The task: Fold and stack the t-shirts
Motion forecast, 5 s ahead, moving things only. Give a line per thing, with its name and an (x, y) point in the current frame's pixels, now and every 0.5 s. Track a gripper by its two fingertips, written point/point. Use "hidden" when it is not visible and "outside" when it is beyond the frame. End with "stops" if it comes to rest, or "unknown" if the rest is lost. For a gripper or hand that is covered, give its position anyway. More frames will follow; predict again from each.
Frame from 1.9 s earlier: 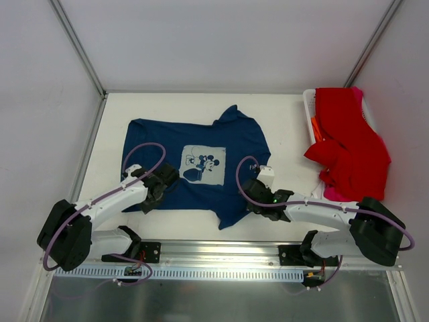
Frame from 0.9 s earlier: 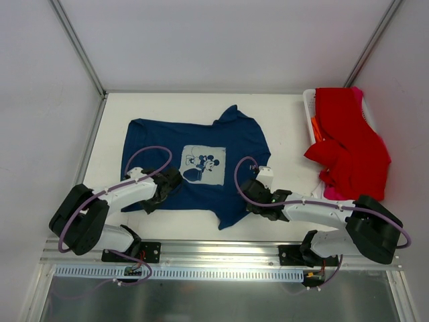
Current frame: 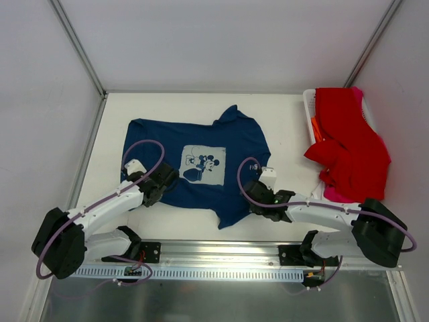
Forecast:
navy blue Mickey Mouse t-shirt: (199, 164) (199, 162) (199, 157) (198, 151) stops
robot's left gripper: (150, 196)/(150, 196) (149, 192)/(149, 191) (154, 172)/(155, 172) (154, 158)/(154, 157) (153, 149)/(153, 149) (140, 148)/(157, 137) (145, 181)/(163, 170) (148, 189)/(164, 178) (143, 186)/(155, 177) (139, 185)/(149, 179) (141, 181)/(151, 173)
robot's right gripper: (254, 203)/(254, 203) (253, 189)/(253, 189) (249, 168)/(249, 168) (255, 150)/(255, 150) (250, 144)/(250, 144) (247, 135)/(268, 138) (257, 162)/(281, 166) (262, 175)/(286, 180) (263, 179)/(286, 184) (260, 183)/(283, 186) (246, 186)/(269, 186)

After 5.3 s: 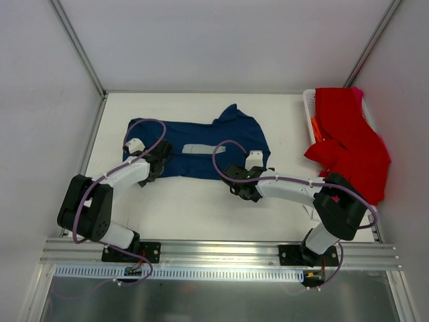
robot's left gripper: (141, 180)/(152, 171) (138, 172)/(149, 163) (133, 161)/(142, 152) (147, 160)/(156, 152) (148, 163)/(158, 155) (146, 168)/(156, 160) (143, 176)/(153, 169) (146, 174)/(149, 172) (145, 170)/(145, 170) (137, 158)/(138, 158) (133, 150)/(134, 150)
robot's right gripper: (247, 188)/(269, 188) (249, 189)/(272, 189) (250, 190)/(272, 191) (248, 191)/(270, 191) (248, 192)/(270, 192) (248, 194)/(270, 195) (251, 197)/(273, 198) (252, 197)/(275, 199) (252, 197)/(274, 198) (249, 194)/(272, 195) (248, 192)/(270, 194)

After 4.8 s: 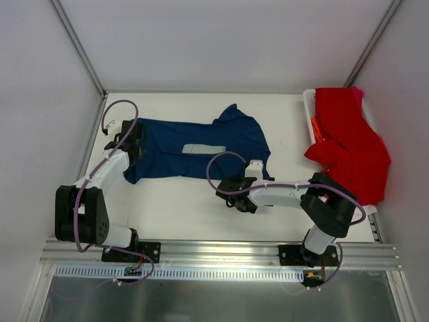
robot's left gripper: (134, 157)/(134, 157) (135, 143)/(135, 143) (126, 145)/(128, 143) (120, 146)/(127, 139) (117, 134)/(127, 121) (113, 128)/(122, 112) (136, 130)/(144, 117) (146, 134)/(156, 124) (149, 154)/(160, 144) (146, 157)/(157, 147) (141, 161)/(154, 151)
robot's right gripper: (248, 193)/(271, 195) (245, 191)/(267, 192) (240, 188)/(262, 188) (235, 186)/(257, 185) (236, 185)/(258, 183) (245, 154)/(271, 153) (243, 105)/(262, 111) (232, 91)/(247, 97) (221, 102)/(237, 107) (221, 105)/(236, 110) (229, 109)/(229, 109)

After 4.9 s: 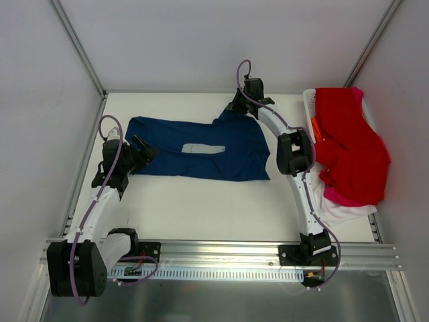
robot's left gripper: (144, 159)/(156, 150) (130, 128)/(143, 119) (124, 114)/(136, 104) (128, 116)/(140, 106) (130, 122)/(140, 111) (134, 119)/(144, 109) (140, 121)/(149, 111) (139, 124)/(149, 115) (136, 122)/(146, 113) (138, 123)/(147, 114) (142, 117)/(143, 116)

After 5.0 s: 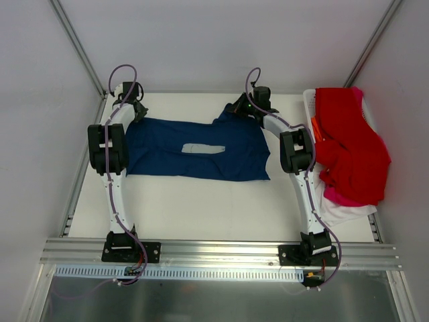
navy blue Mickey Mouse t-shirt: (197, 147) (197, 147) (197, 148) (196, 150) (196, 155) (196, 158) stops
robot's left gripper: (142, 117)/(143, 116) (142, 117)/(142, 116) (140, 117)/(140, 117) (131, 117)/(132, 117) (129, 129)/(130, 129) (127, 135)/(128, 135) (127, 142)/(127, 142) (119, 157)/(130, 152) (102, 140)/(123, 126) (137, 134)/(156, 124) (152, 161)/(171, 153)
robot's right gripper: (226, 110)/(226, 110) (226, 110)/(226, 110) (232, 119)/(232, 119) (233, 124)/(233, 124) (242, 140)/(242, 140) (249, 152)/(249, 152) (253, 168)/(253, 168) (243, 172)/(258, 175) (248, 170)/(269, 173) (255, 178)/(277, 183) (241, 179)/(260, 185)

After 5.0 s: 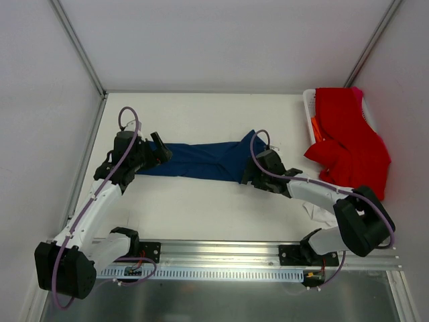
navy blue Mickey Mouse t-shirt: (195, 159) (194, 158) (192, 154) (185, 138) (181, 131) stops
robot's left gripper: (152, 160)/(171, 153) (152, 166)/(171, 160) (152, 169)/(171, 163) (153, 173)/(171, 167) (151, 177)/(169, 170) (151, 175)/(169, 169) (129, 173)/(150, 168) (122, 180)/(145, 174) stops
robot's right gripper: (241, 180)/(261, 185) (238, 170)/(250, 174) (241, 164)/(241, 165) (233, 131)/(233, 132) (220, 111)/(237, 116) (209, 130)/(231, 133) (164, 178)/(185, 178) (145, 169)/(165, 172) (135, 167)/(153, 173) (131, 159)/(148, 167) (144, 166)/(144, 166)

